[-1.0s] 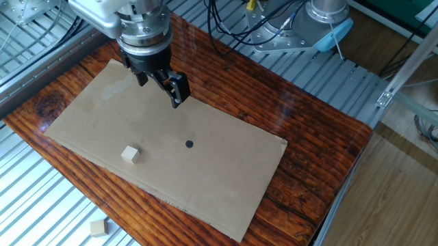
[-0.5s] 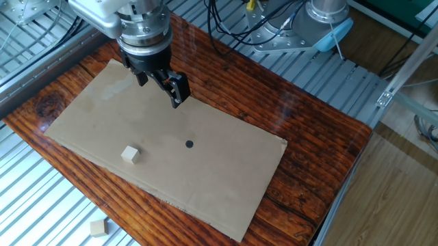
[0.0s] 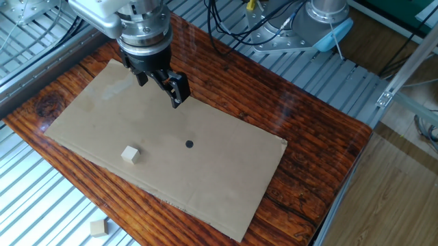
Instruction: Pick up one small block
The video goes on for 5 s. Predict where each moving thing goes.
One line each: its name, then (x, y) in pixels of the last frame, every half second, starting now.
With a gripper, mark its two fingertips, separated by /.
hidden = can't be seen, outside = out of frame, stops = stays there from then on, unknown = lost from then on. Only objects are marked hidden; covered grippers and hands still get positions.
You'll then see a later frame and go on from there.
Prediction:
gripper: (175, 102)/(145, 82) (153, 98)/(153, 98) (131, 104)/(130, 104) (122, 106)/(121, 106) (122, 108)/(122, 108) (132, 102)/(131, 101) (141, 115)/(121, 104) (147, 133)/(121, 121) (138, 151)/(116, 141) (137, 161)/(115, 151) (134, 162)/(121, 156)

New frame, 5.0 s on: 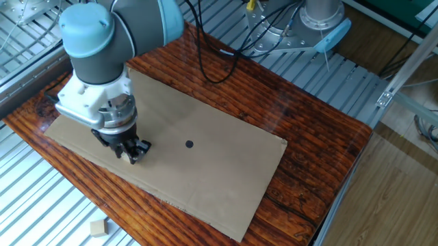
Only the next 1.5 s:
small pale wooden block: (129, 154) (129, 151) (125, 134) (125, 125)
gripper: (134, 162)/(121, 156) (129, 154)/(128, 154) (124, 135)/(124, 135) (124, 127)/(123, 127)

